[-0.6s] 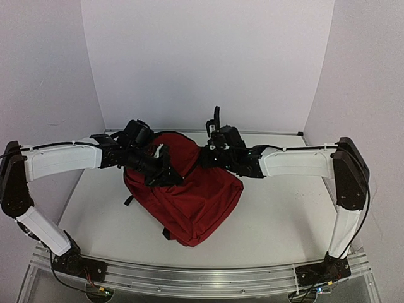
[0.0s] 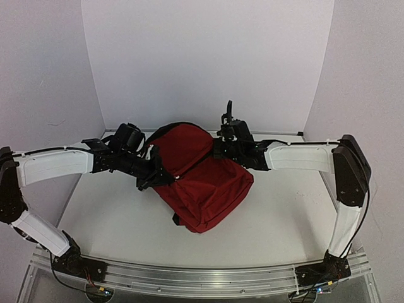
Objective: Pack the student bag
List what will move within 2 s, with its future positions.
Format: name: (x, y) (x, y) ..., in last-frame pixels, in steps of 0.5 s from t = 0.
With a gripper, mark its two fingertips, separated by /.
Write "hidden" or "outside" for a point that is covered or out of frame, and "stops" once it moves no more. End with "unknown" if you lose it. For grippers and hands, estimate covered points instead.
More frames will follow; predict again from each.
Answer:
robot's left gripper: (173, 182)/(173, 182) (148, 176)/(166, 164) (87, 150)/(104, 135) (66, 160)/(84, 148) (64, 171)/(83, 160)
robot's right gripper: (220, 143)/(221, 143) (223, 123)/(247, 126) (275, 132)/(296, 139) (304, 133)/(325, 141) (303, 149)/(324, 156)

